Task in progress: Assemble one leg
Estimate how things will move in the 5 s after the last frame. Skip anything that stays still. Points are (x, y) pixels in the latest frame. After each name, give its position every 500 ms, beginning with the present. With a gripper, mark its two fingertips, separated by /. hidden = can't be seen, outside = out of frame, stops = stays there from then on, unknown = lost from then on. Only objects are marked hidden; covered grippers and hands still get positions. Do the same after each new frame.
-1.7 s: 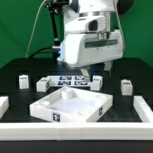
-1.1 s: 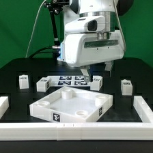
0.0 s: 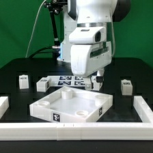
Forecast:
white square tabletop: (71, 105) (71, 105) (71, 105) (71, 105) (71, 105) (75, 106) (82, 107) (85, 108) (89, 108) (100, 109) (111, 110)
gripper: (90, 88)/(99, 83) (90, 90)/(98, 83) (89, 99)/(98, 92) (86, 101)/(94, 95) (89, 98)/(90, 97) (89, 98)/(90, 97) (89, 98)/(90, 97) (92, 99)/(92, 99) (97, 100)/(97, 99) (98, 100)/(98, 100) (109, 101)/(108, 100)

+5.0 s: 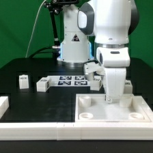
gripper: (109, 101)/(108, 100) (109, 103)/(107, 99) (110, 106)/(106, 97) (110, 105)/(107, 95) (112, 90)/(111, 83) (108, 91)/(114, 84) (108, 87)/(126, 83) (117, 84)/(139, 83) (116, 84)/(138, 83) (116, 84)/(137, 83) (114, 84)/(135, 84)

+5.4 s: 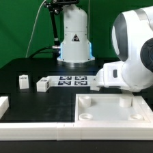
white table leg with tags: (127, 87) (127, 87) (126, 87) (125, 79) (125, 74) (128, 75) (129, 74) (130, 75) (133, 78) (133, 80) (135, 85)
gripper: (115, 86)/(135, 86) (117, 87)/(133, 87) (121, 87)/(130, 87) (119, 81)/(128, 81) (119, 74)/(129, 74) (122, 76)/(132, 75) (124, 73)/(134, 72) (124, 75)/(134, 74) (126, 78)/(137, 77) (126, 79)/(137, 78) (128, 86)/(140, 84)

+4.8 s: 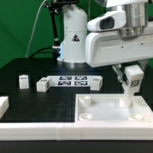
white table leg with tags: (133, 81) (137, 90) (134, 93) (135, 96) (137, 99) (138, 101) (140, 101) stops
gripper: (126, 81)/(138, 79) (129, 89)/(141, 87) (126, 93)/(138, 91) (127, 94)/(139, 93) (129, 100)/(141, 98) (129, 100)/(141, 99) (121, 101)/(148, 98) (122, 99)/(149, 96) (123, 95)/(150, 91) (124, 94)/(150, 89) (126, 95)/(152, 89)

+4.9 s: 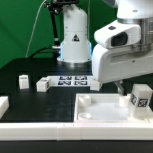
white table leg with tags: (140, 101) (140, 101) (140, 101) (140, 101) (138, 101) (136, 100) (137, 100) (140, 101) stops
gripper: (126, 95)/(152, 89) (126, 96)/outside (127, 94)/outside (133, 93)/(146, 92) (131, 93)/(145, 93) (132, 92)/(145, 94) (135, 91)/(145, 94) (138, 90)/(150, 95) (128, 92)/outside (127, 93)/outside (125, 95)/(152, 92)

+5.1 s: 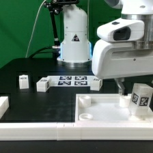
white table leg with tags: (141, 101) (139, 101) (138, 101) (138, 101) (138, 101) (138, 102) (138, 102) (138, 102) (137, 102) stops
gripper: (127, 95)/(149, 92) (132, 94)/(144, 93) (132, 94)/(145, 94) (132, 93)/(145, 95) (134, 92)/(143, 97) (128, 91)/(151, 98) (126, 92)/outside (125, 95)/outside (130, 95)/(145, 92) (131, 95)/(144, 93) (130, 93)/(144, 94)

